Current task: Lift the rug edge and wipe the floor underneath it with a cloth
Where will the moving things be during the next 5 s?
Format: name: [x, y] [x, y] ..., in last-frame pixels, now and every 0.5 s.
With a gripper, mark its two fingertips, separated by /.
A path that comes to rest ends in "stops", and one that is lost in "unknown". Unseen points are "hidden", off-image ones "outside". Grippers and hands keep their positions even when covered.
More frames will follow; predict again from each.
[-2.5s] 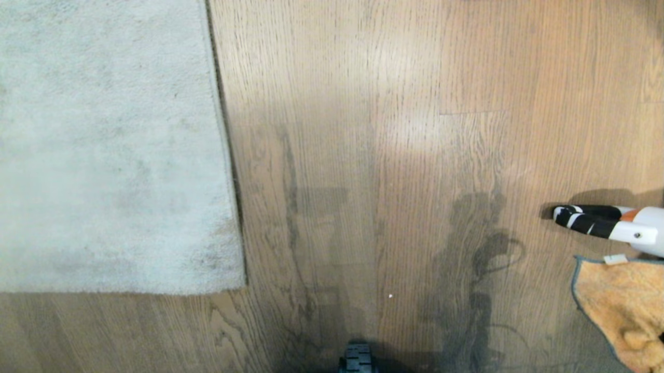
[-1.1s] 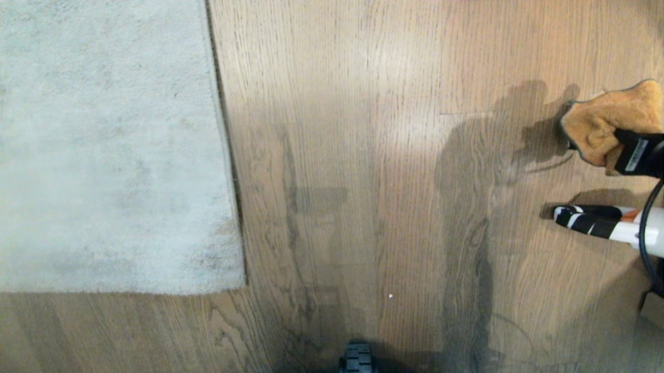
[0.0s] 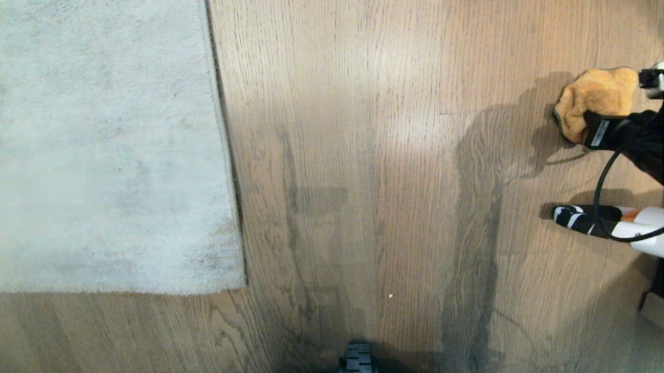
robot's right gripper: [598, 115]/[624, 115] [589, 116]/[640, 117] [605, 134]/outside [621, 153]/outside [646, 163]/outside outside outside outside outside outside outside

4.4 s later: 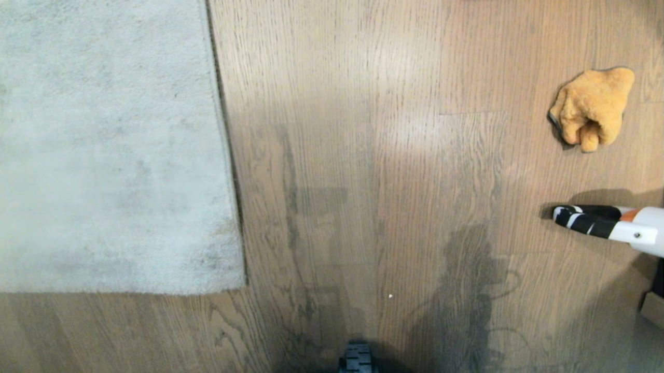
orange cloth: [591, 108] [591, 108] [591, 108] [591, 108] [589, 109] [570, 120] [543, 138] [525, 155] [506, 172] [492, 188] [482, 203]

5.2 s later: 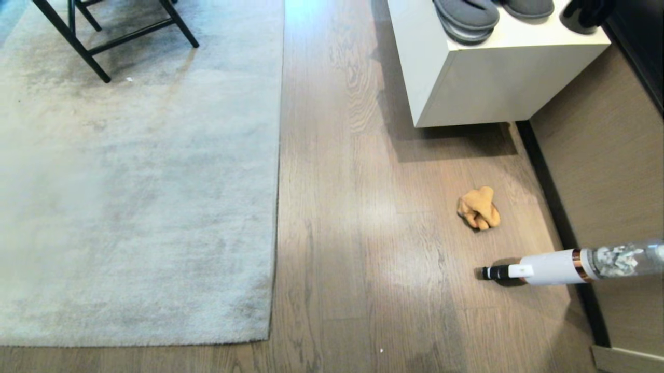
orange cloth: [478, 209] [472, 224] [466, 238] [461, 254] [458, 267] [457, 277] [457, 277] [456, 280] [454, 284] [452, 288] [448, 296]

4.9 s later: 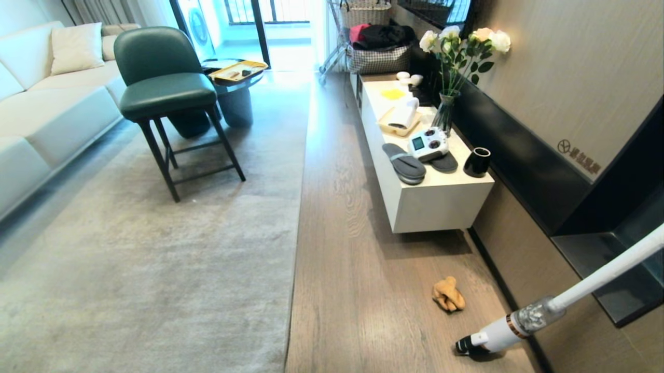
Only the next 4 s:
orange cloth: [448, 295] [444, 303] [438, 311] [435, 316] [433, 319] stops

